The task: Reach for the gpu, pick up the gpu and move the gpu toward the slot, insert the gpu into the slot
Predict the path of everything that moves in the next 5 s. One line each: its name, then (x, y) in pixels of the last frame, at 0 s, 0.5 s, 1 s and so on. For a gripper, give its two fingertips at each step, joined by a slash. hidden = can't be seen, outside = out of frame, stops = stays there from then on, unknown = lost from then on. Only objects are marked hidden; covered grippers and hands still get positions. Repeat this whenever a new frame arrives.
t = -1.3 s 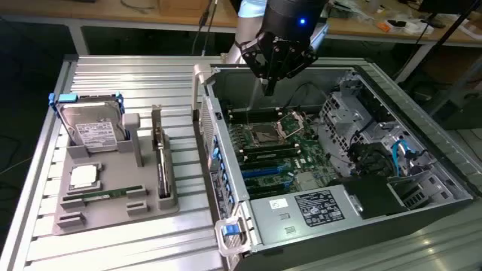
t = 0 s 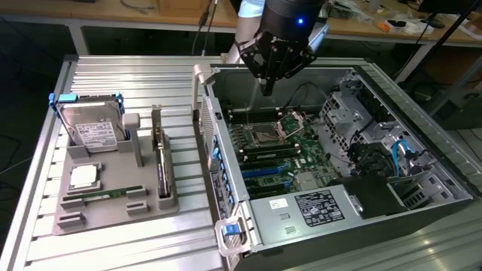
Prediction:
gripper: (266, 91)/(266, 91) (261, 91)/(261, 91) (251, 91)/(250, 91) (238, 92)/(237, 92) (226, 93)/(226, 93) (213, 94)/(212, 94) (200, 94)/(199, 94) (186, 95)/(186, 95) (172, 96)/(171, 96) (157, 97)/(157, 97) (149, 97)/(149, 97)

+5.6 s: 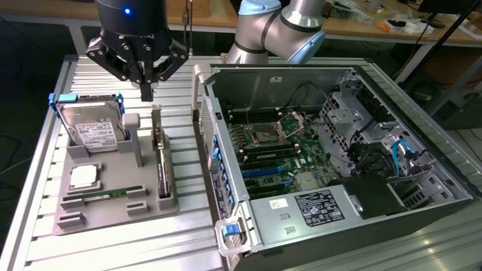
gripper: (149, 97)/(148, 97) (149, 97)/(148, 97) (151, 98)/(146, 98) (161, 99)/(136, 100) (163, 101)/(134, 102) (164, 105)/(135, 108) (164, 110)/(136, 114) (164, 116)/(136, 120) (164, 123)/(137, 127) (165, 127)/(138, 131) (166, 130)/(139, 134)

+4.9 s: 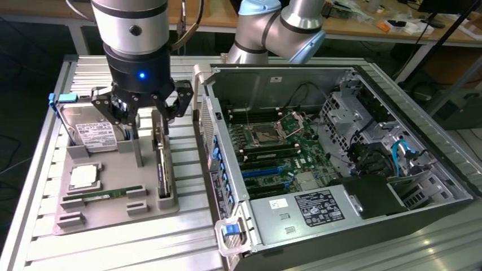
gripper: (166, 130)/(139, 133) (167, 134)/(140, 138) (167, 138)/(142, 142) (168, 143)/(143, 146) (169, 147)/(144, 150) (169, 150)/(144, 153) (171, 153)/(147, 156) (173, 156)/(149, 158) (173, 158)/(150, 159) stops

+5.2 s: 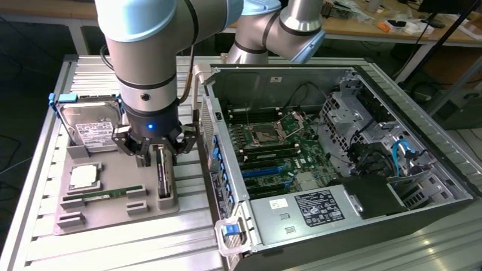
graphics card (GPU): (162, 157) (162, 157) (162, 157) (161, 157) (161, 157) (160, 157) (159, 154) (158, 151) (158, 149) stops
gripper: (174, 160)/(150, 161) (173, 160)/(150, 161) (173, 159)/(150, 160) (170, 160)/(154, 161) (167, 160)/(157, 161) (167, 160)/(157, 161) (167, 158)/(157, 158) (166, 152)/(156, 152) stops

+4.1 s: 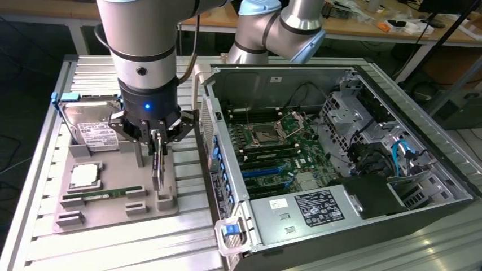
graphics card (GPU): (157, 148) (157, 147) (157, 147) (157, 146) (157, 145) (156, 142) (155, 137) (154, 131) (153, 125) (151, 119) (150, 111)
gripper: (166, 150)/(155, 150) (165, 150)/(155, 150) (165, 150)/(156, 150) (165, 149)/(156, 150) (165, 148)/(155, 148) (164, 144)/(155, 145) (163, 139)/(153, 139) (162, 133)/(152, 133) (161, 128)/(151, 128) (160, 121)/(149, 122) (159, 111)/(148, 112)

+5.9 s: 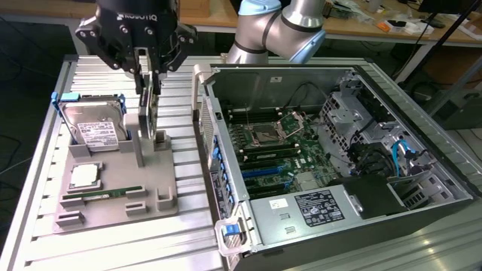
graphics card (GPU): (149, 97) (154, 93) (159, 89) (164, 84) (169, 80) (183, 79) (199, 79) (215, 80) (231, 80) (246, 79) (255, 78)
gripper: (156, 91)/(144, 91) (156, 82)/(143, 82) (155, 81)/(142, 81) (157, 76)/(145, 77) (169, 74)/(157, 75) (186, 74)/(174, 74) (203, 73)/(191, 74) (218, 73)/(207, 73) (233, 72)/(222, 73) (247, 72)/(236, 72) (261, 71)/(251, 72)

